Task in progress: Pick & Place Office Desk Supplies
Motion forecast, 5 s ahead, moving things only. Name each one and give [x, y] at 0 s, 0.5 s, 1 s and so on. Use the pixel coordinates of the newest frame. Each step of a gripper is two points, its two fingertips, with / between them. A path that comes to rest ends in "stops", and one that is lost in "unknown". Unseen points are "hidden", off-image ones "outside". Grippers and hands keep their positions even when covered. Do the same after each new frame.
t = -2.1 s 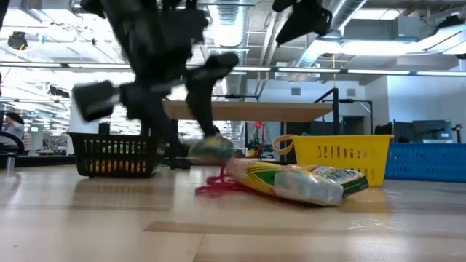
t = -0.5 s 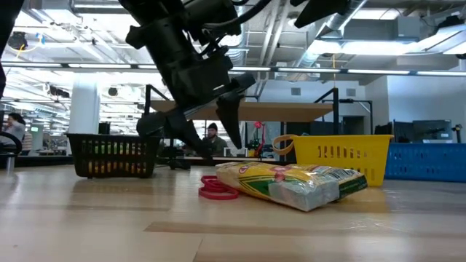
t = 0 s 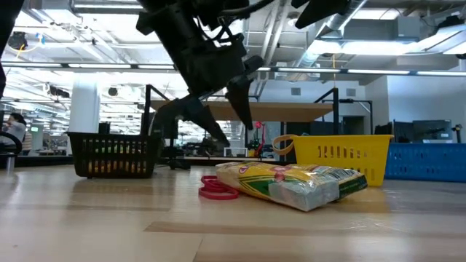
black plastic basket: [114, 155] [114, 155] [114, 155] [114, 155] [114, 155] [112, 155] [99, 155] [78, 154] [62, 154] [49, 154] [49, 154]
robot's left gripper: [251, 130]/[230, 144] [247, 137]/[224, 151] [234, 138]/[214, 149] [221, 95]/[211, 94] [219, 139]/[216, 138] [200, 161]/[197, 160] [174, 174]/[170, 174] [155, 167]/[147, 164] [126, 161]/[118, 158] [195, 128]/[188, 126] [229, 136]/[214, 140]

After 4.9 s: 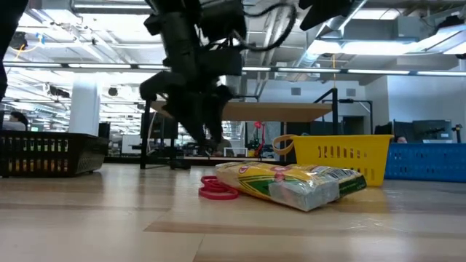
yellow and green crayon box: [243, 168] [243, 168] [243, 168] [246, 168] [250, 167] [253, 167] [251, 167] stops
robot's left gripper: [218, 143]/[203, 146] [235, 148]/[215, 154] [248, 157]/[228, 168] [257, 163]/[237, 175] [259, 163]/[248, 170] [260, 163]/[252, 168] [260, 155]/[252, 161] [269, 109]/[263, 114] [267, 112]/[261, 117] stops
robot's right gripper: [299, 9]/[301, 30] [303, 12]/[304, 32] [304, 11]/[306, 32] [306, 10]/[307, 32] [307, 9]/[308, 31] [307, 10]/[308, 32] [312, 17]/[317, 32] [328, 19]/[335, 31] stops

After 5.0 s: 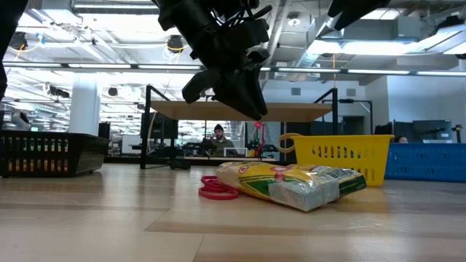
yellow and green crayon box: [248, 167] [248, 167] [248, 165] [249, 167] [249, 161] [257, 126] [284, 85] [325, 81] [360, 79] [370, 82] [382, 85]
robot's left gripper: [265, 114]/[259, 118] [247, 133]/[244, 134] [243, 163]/[240, 168] [249, 166]/[247, 170] [250, 165]/[249, 167] [252, 133]/[251, 134] [280, 73]/[281, 73] [328, 78]/[329, 79] [356, 79]/[358, 80] [369, 76]/[371, 76] [378, 86]/[381, 86]
robot's right gripper: [329, 18]/[335, 30] [328, 17]/[335, 30] [331, 14]/[336, 27] [332, 13]/[337, 27] [332, 14]/[338, 27] [337, 21]/[344, 31] [355, 21]/[363, 29] [381, 4]/[388, 17] outside/[394, 6] outside/[395, 0] outside/[399, 7]

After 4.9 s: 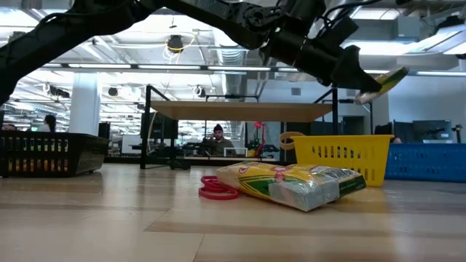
taped yellow crayon box: [279, 186] [279, 186] [279, 186] [279, 186] [279, 186] [279, 186] [279, 186] [283, 179] [303, 172] [314, 168] [322, 135]
robot's left gripper: [378, 85]/[381, 85] [382, 79]/[385, 79] [394, 76]/[398, 75] [393, 75]/[401, 75] [316, 64]/[315, 56] [245, 114]/[237, 111] [265, 137]/[245, 135] [278, 177]/[252, 182] [294, 165]/[276, 173] [293, 163]/[284, 167] [299, 136]/[293, 139]
robot's right gripper: outside/[397, 2] [400, 3]/[401, 20] [401, 2]/[402, 19] outside/[406, 18] [405, 4]/[404, 20] outside/[406, 16] [403, 0]/[402, 17] outside/[402, 15] stops

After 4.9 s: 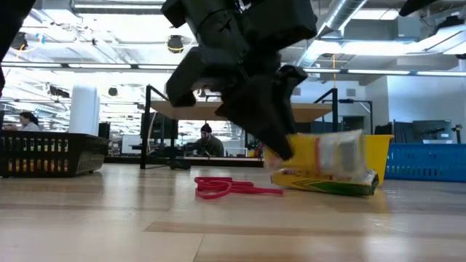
taped yellow crayon box: [316, 155] [346, 57] [344, 20] [342, 10] [341, 1] hidden hidden hidden hidden hidden hidden
robot's left gripper: [296, 150]/[289, 153] [329, 57]/[327, 58] [334, 29]/[335, 28] outside outside outside outside outside outside outside outside
robot's right gripper: outside/[401, 14] outside outside outside outside outside outside outside outside stops

